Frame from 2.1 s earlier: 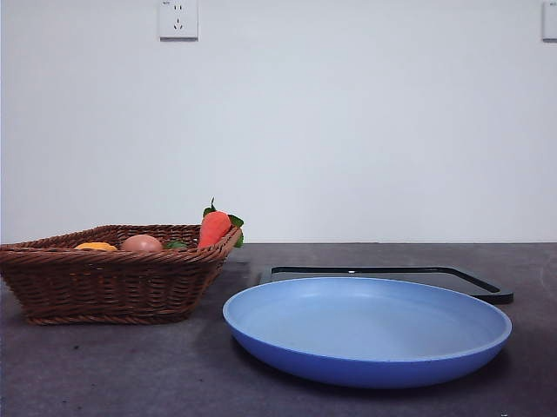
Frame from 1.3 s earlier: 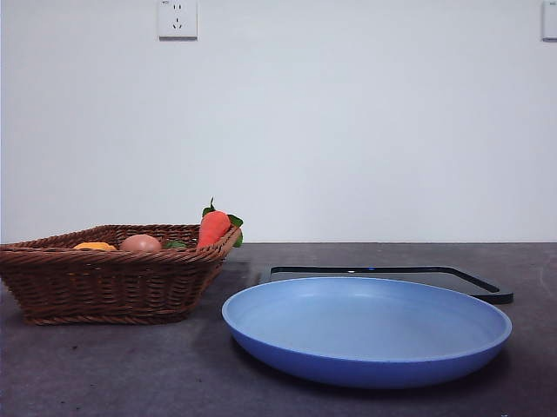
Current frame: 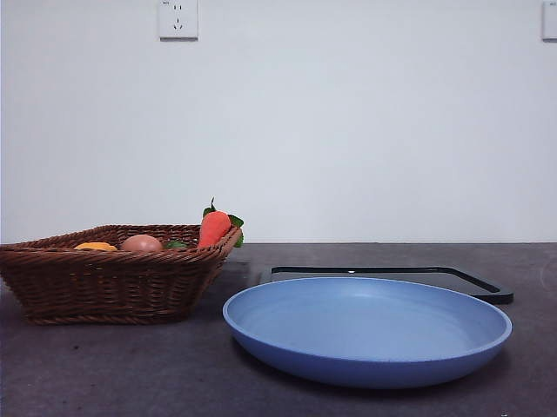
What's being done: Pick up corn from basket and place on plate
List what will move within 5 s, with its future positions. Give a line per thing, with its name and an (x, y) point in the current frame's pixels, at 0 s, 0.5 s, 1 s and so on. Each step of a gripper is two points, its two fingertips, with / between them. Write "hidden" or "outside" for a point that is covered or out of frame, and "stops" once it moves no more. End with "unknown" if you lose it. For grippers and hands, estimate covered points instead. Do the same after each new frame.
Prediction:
blue plate: (367, 331) (367, 331) (367, 331) (365, 332) (358, 334) (377, 236) (408, 84) (416, 65) (416, 65) (330, 175) (298, 186)
yellow-orange corn cob: (95, 264) (95, 264) (95, 264) (95, 264) (95, 264) (95, 264) (95, 264) (94, 263) (87, 245) (175, 43) (258, 166)
left gripper: outside outside outside outside outside (35, 21)/(92, 4) (59, 184)/(122, 176) (71, 267)/(131, 263) (66, 250)/(113, 252) (138, 46)/(206, 44) (229, 169)/(287, 173)
right gripper: outside outside outside (461, 216)/(492, 229) (442, 320)/(451, 321) (451, 200)/(459, 202) (488, 58)/(496, 61) (500, 39)/(507, 43) (500, 39)/(507, 43) (417, 159)/(424, 162) (390, 175)/(397, 177)

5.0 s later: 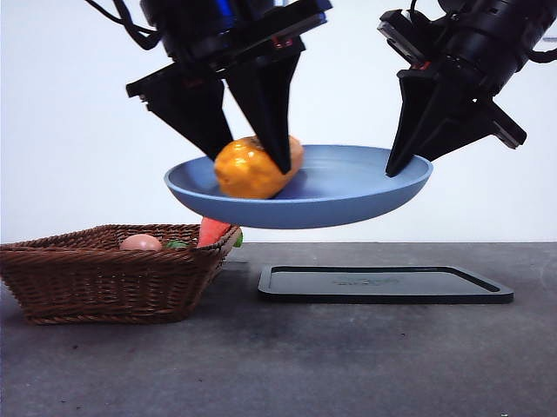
blue plate: (298, 186) (295, 181) (302, 179) (338, 194) (365, 241) (363, 267) stops
yellow-orange corn cob: (258, 167) (264, 158) (279, 152) (343, 173) (362, 230) (358, 259) stops
left gripper: (228, 169)/(286, 173) (228, 165)/(293, 169) (209, 128)/(280, 137) (178, 0)/(231, 22) outside outside outside outside outside outside outside
right gripper: (390, 175)/(397, 177) (389, 173)/(396, 176) (400, 171)/(407, 175) (432, 185)/(440, 191) (436, 237)/(443, 244) (428, 265)/(441, 268) (440, 165)/(468, 180) outside outside outside outside

